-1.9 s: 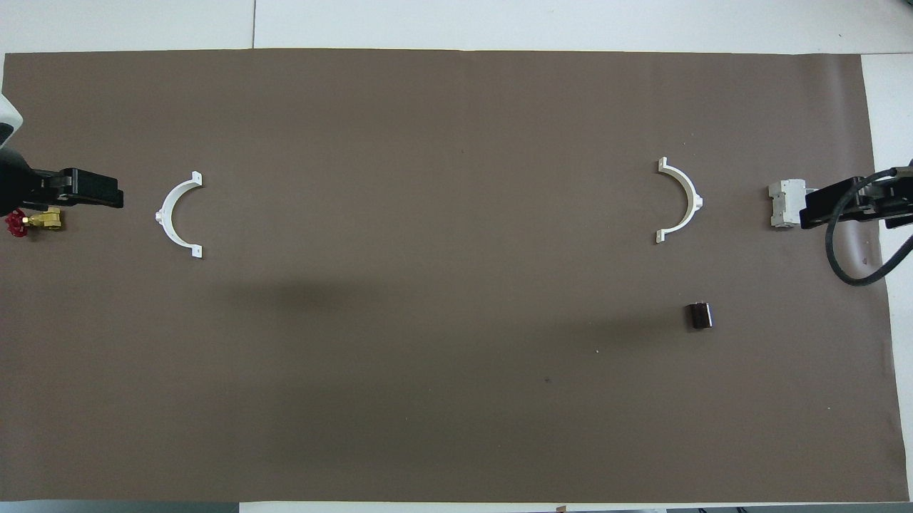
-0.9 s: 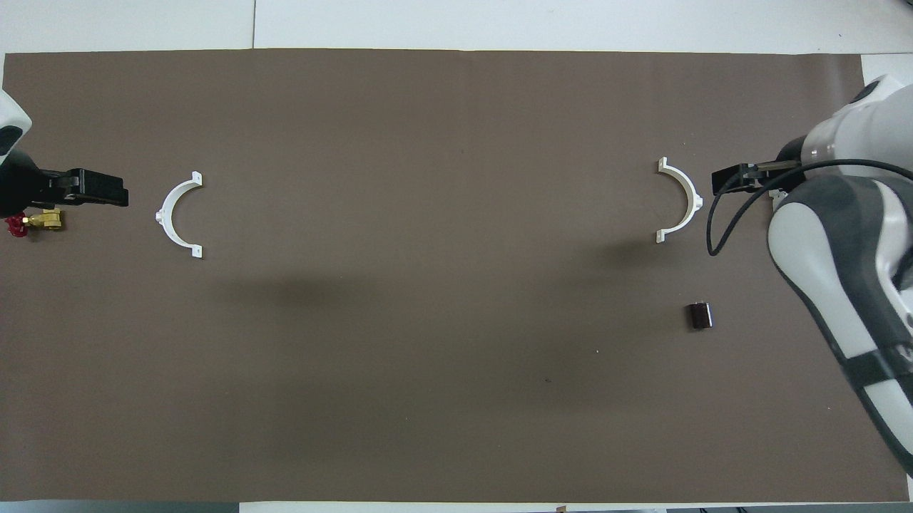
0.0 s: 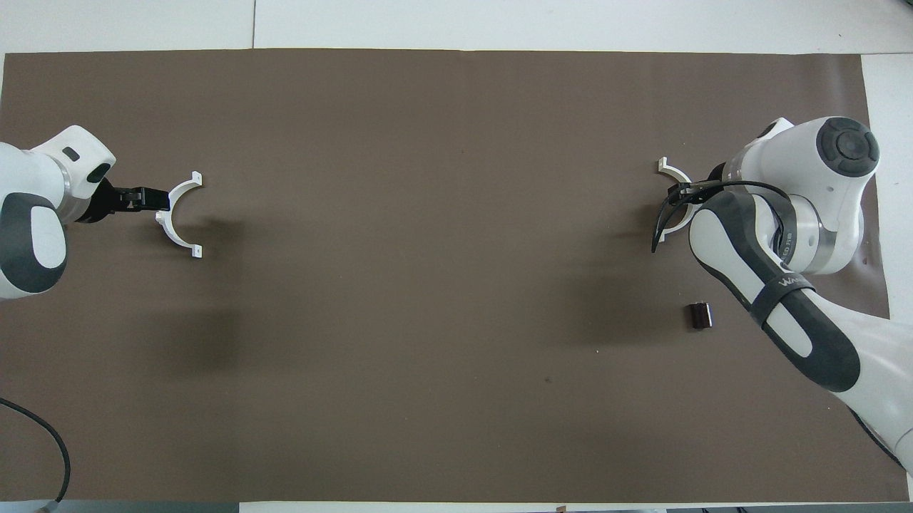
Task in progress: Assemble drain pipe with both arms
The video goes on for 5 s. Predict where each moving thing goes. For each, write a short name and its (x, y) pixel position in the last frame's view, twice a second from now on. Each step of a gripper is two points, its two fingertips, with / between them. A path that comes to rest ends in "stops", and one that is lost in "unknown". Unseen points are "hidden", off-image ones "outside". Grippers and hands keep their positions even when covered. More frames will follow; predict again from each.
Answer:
white half-ring pipe clamp: (178, 215) (178, 215) (178, 214) (175, 212) (162, 211) (176, 200) (262, 197) (381, 208) (407, 220) (407, 225) (405, 234)
white half-ring pipe clamp: (680, 200) (680, 200) (662, 194) (515, 197) (468, 221) (452, 238) stops
robot's left gripper: (162, 203)/(110, 206) (173, 212)/(133, 214) (165, 213)/(155, 213) (166, 211)/(155, 212) (146, 210)/(135, 210) (157, 198)/(145, 198) (247, 197)/(235, 197) (362, 208)/(350, 210) (394, 220)/(384, 221) (391, 225)/(381, 226) (390, 233)/(379, 234)
robot's right gripper: (708, 198)/(673, 200) (703, 200)/(675, 202) (683, 194)/(672, 195) (504, 206)/(493, 208) (487, 218)/(477, 219) (472, 234)/(462, 236) (496, 213)/(457, 219) (682, 195)/(612, 192) (843, 229)/(762, 227) (833, 236)/(755, 235) (837, 234)/(759, 235)

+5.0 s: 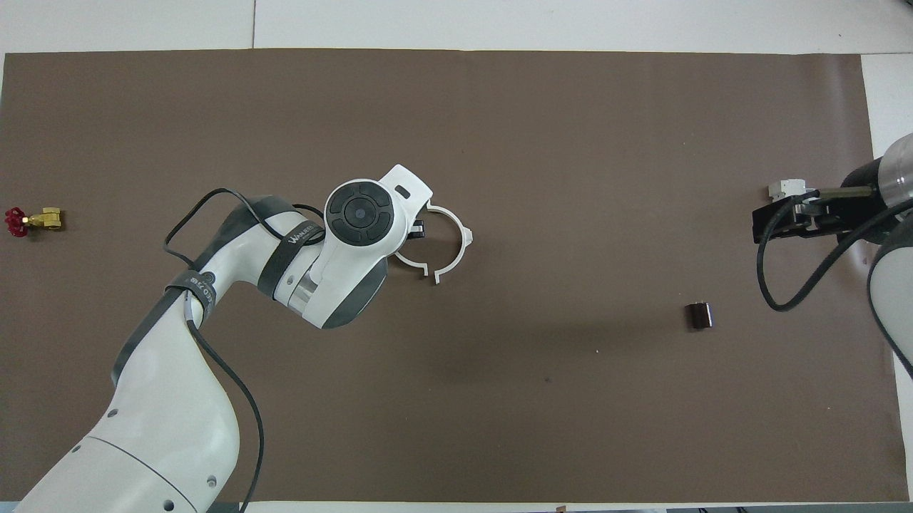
robot's left gripper: (390, 234)/(379, 235) (398, 233)/(387, 234) (397, 236)/(386, 237) (398, 238)/(388, 239) (399, 240)/(388, 241) (414, 237)/(370, 240) (342, 207)/(287, 214) (224, 189)/(162, 196) (85, 193)/(14, 200) (37, 196)/outside (47, 213)/outside
robot's right gripper: (838, 234)/(759, 234) (859, 230)/(781, 231) (870, 229)/(792, 231) stops

